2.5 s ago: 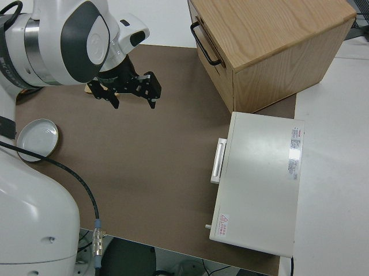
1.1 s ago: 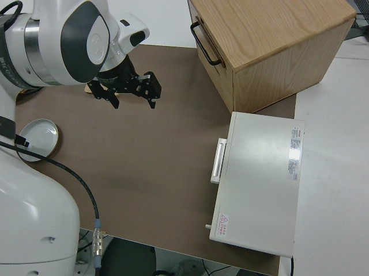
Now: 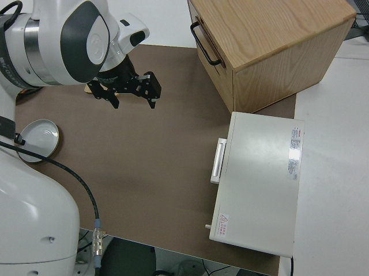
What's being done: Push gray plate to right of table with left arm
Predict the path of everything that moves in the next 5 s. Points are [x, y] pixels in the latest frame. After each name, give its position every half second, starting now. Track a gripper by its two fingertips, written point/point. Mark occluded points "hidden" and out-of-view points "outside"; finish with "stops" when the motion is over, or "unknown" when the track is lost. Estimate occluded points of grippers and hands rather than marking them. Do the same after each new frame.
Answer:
gray plate: [38, 141] [38, 141] [44, 142] [52, 143] [68, 146] [85, 150] [101, 151] [112, 153] [123, 155] [129, 157] [132, 159]
left gripper: [25, 143]/[24, 144] [25, 142]/[24, 143] [31, 142]/[29, 143] [38, 142]/[37, 144] [53, 145]/[51, 147] [69, 149]/[68, 150] [83, 151]/[82, 152] [94, 153]/[93, 154] [105, 156]/[103, 157] [112, 156]/[108, 158] [118, 155]/[112, 158]

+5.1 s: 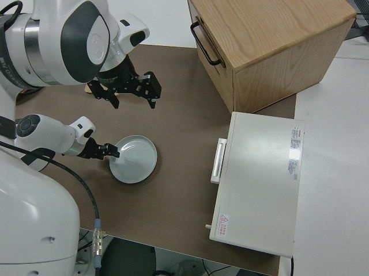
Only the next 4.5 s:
left gripper: [119, 155]/[112, 158] [113, 151]/[106, 152] [102, 146]/[95, 145] [89, 140]/[82, 140] outside outside outside outside outside outside

